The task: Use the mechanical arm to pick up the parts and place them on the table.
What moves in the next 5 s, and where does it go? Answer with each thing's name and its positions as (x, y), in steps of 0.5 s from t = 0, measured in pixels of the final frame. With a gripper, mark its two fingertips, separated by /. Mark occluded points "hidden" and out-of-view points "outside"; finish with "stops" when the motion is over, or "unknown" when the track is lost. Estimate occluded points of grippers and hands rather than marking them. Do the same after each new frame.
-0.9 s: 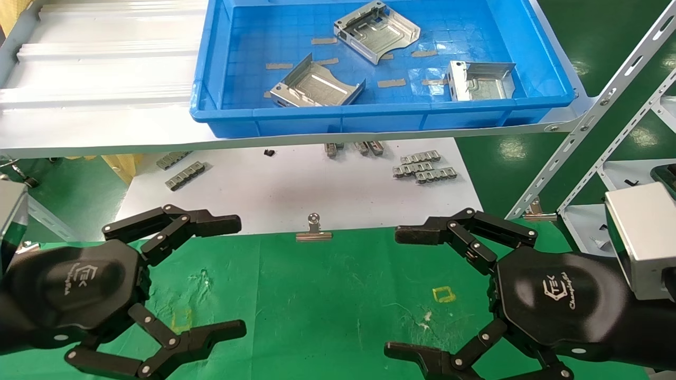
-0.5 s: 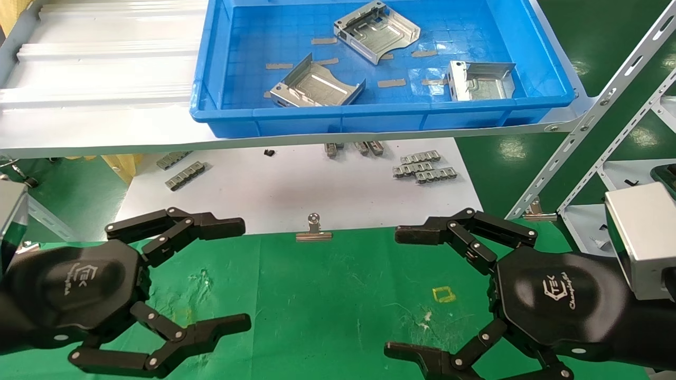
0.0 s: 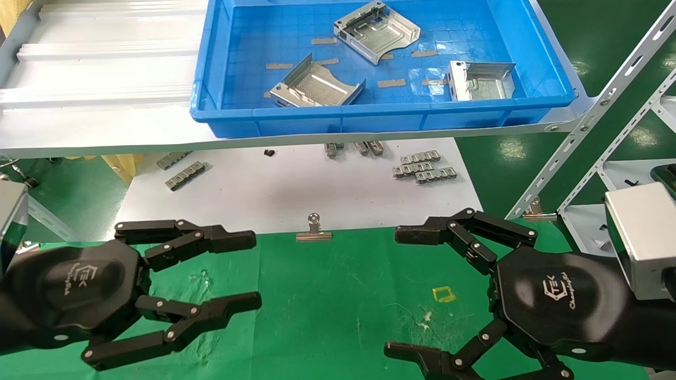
silver sheet-metal bracket: (376, 31) (376, 31) (376, 31) (376, 31) (376, 31) (375, 29) (375, 28) (374, 26) hidden (375, 16) (403, 157)
robot's left gripper: (230, 309)/(229, 254) (236, 289)/(236, 270) (237, 281)/(237, 277) (237, 281)/(237, 277) (237, 281)/(237, 277) (236, 289)/(236, 270) (231, 308)/(230, 255) (222, 324)/(222, 244) stops
robot's right gripper: (389, 363)/(393, 267) (371, 283)/(384, 208) (336, 114)/(364, 75) (336, 73)/(368, 44) (336, 61)/(371, 41) (334, 59)/(360, 45) (343, 58)/(353, 51) (345, 43)/(348, 42) (359, 14)/(361, 13) (360, 100)/(360, 97) (410, 267)/(409, 264)

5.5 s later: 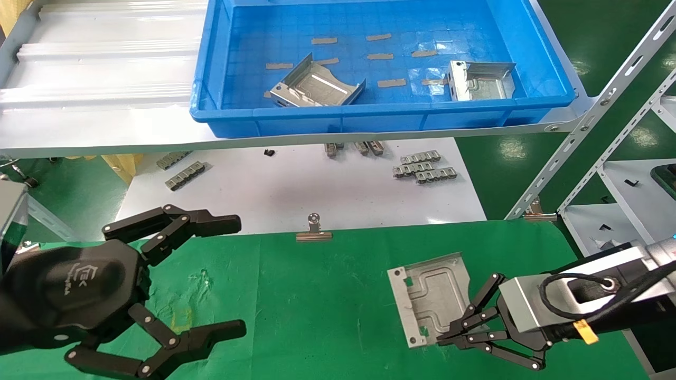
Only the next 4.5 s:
silver sheet-metal bracket: (431, 299) (448, 297) (450, 292) (448, 289) stops
robot's right gripper: (449, 348)/(448, 345) (464, 345)/(463, 342) (462, 332)/(462, 330) (461, 323)/(459, 318) (436, 307)/(433, 282) (430, 316)/(427, 270) (400, 329)/(399, 271) (380, 333)/(383, 267) (378, 341)/(383, 263) (388, 363)/(393, 267)

